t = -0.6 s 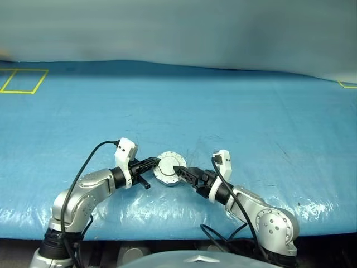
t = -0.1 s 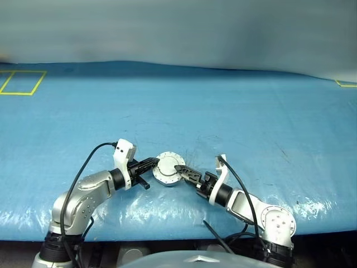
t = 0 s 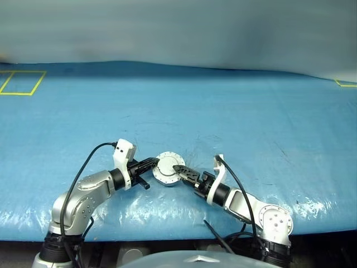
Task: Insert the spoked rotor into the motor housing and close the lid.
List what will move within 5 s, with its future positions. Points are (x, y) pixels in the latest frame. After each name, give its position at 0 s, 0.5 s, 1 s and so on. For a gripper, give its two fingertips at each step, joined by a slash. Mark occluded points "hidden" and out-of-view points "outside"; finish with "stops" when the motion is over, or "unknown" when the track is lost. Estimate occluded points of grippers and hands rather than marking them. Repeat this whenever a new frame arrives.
round silver motor housing with lid: (169, 169) (169, 163) (168, 157) (167, 140) (152, 139) (148, 135) (144, 127) (144, 119) (151, 108) (148, 113) (147, 116)
left gripper: (160, 160)/(156, 165) (155, 152)/(153, 157) (151, 143)/(150, 149) (147, 139)/(147, 145) (145, 136)/(147, 147) (144, 129)/(146, 142) (144, 120)/(144, 131) (145, 110)/(144, 119) (154, 100)/(151, 111) (139, 127)/(148, 136) (129, 149)/(149, 159)
right gripper: (173, 166)/(177, 174) (174, 162)/(178, 169) (175, 157)/(178, 165) (175, 144)/(178, 151) (162, 142)/(166, 150) (163, 146)/(171, 148) (171, 150)/(186, 144) (177, 155)/(198, 142) (181, 163)/(201, 152) (177, 162)/(198, 150) (176, 162)/(196, 148)

